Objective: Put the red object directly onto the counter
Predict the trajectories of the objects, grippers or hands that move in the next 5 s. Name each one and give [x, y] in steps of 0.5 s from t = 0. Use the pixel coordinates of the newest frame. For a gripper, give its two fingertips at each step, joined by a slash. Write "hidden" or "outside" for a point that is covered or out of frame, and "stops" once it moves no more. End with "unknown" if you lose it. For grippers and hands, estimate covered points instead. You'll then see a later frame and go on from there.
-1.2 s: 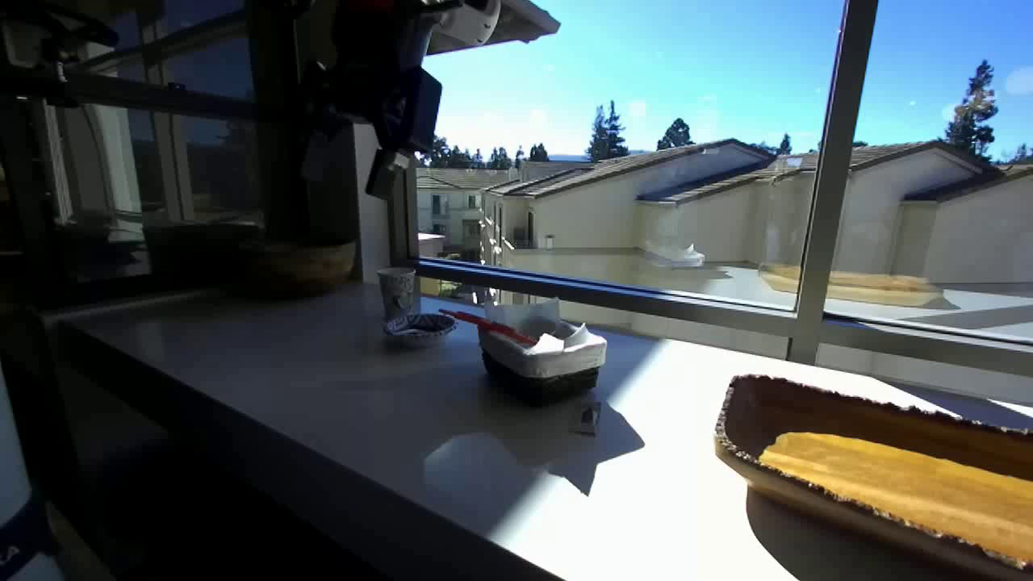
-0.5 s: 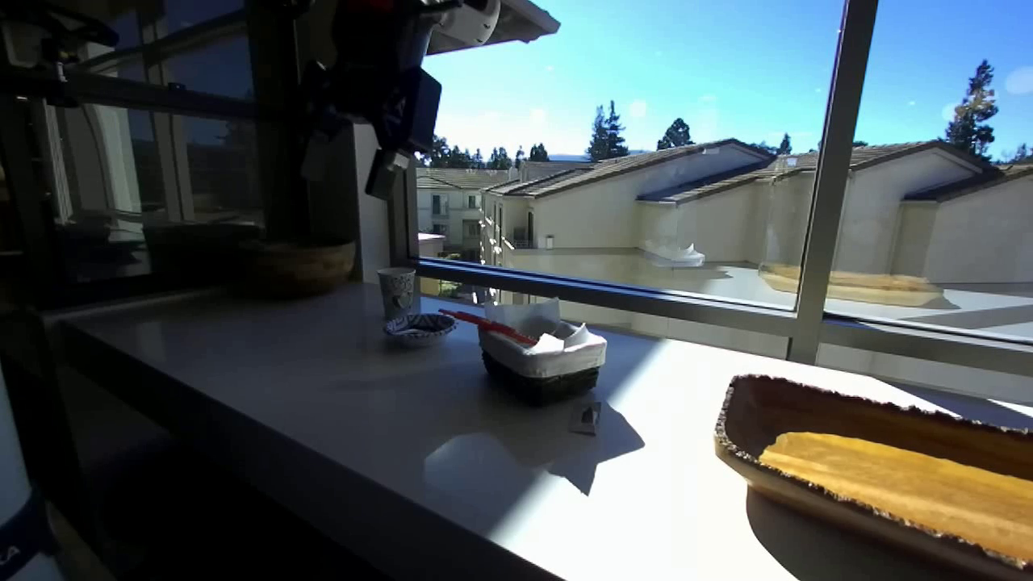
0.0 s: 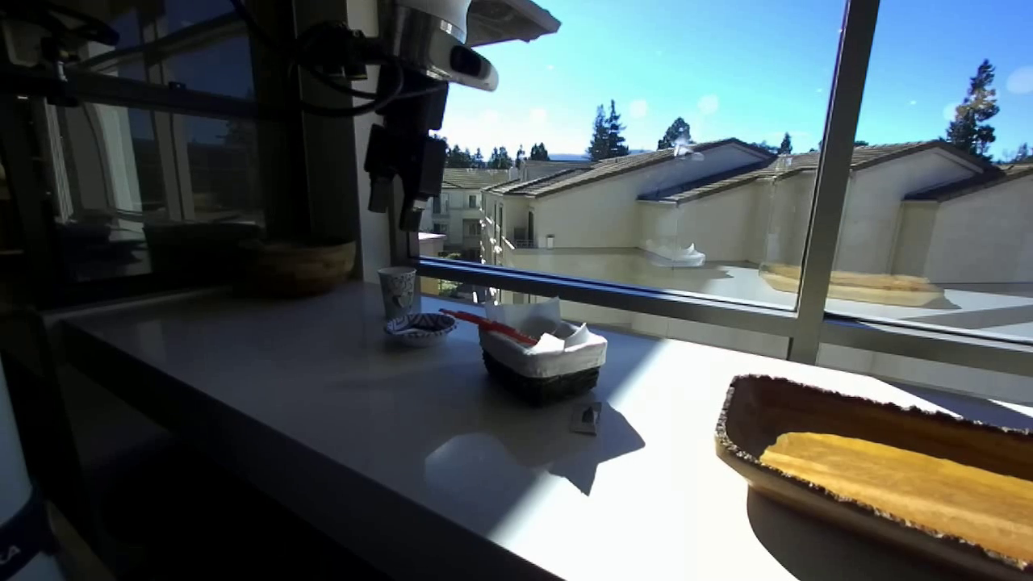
long red utensil: [496, 329] [496, 329] [496, 329] [496, 329] [496, 329] [496, 329] [499, 322] [482, 295] [434, 258] [415, 257] [364, 245]
gripper: [408, 231]/[378, 214] [464, 271]/[453, 247] [499, 293]/[503, 268] [509, 319]/[515, 298] [516, 331]/[519, 319] [513, 343]/[516, 333] [515, 339]/[516, 334] [492, 295]/[491, 291] [425, 261]/[422, 258] [425, 261]/[423, 257] [376, 246]/[371, 244]

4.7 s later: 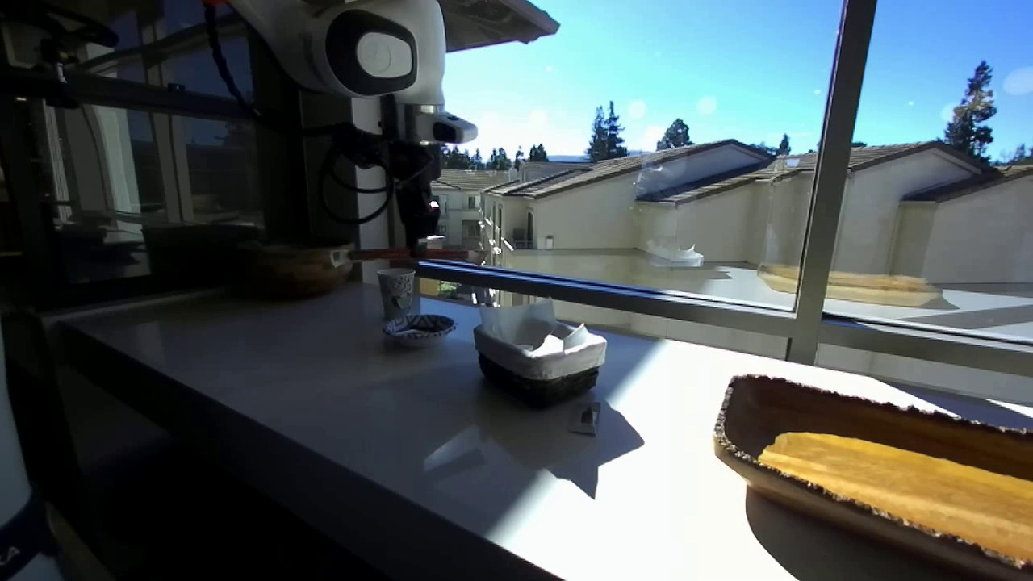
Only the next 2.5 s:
long red utensil: [407, 253] [345, 244] [310, 270] [317, 300] [347, 320] [341, 333]
gripper: [421, 257]/[418, 253] [353, 245]/[348, 242] [332, 263]/[325, 261] [324, 296]/[317, 295] [351, 312]/[343, 313] [360, 298]/[333, 299]

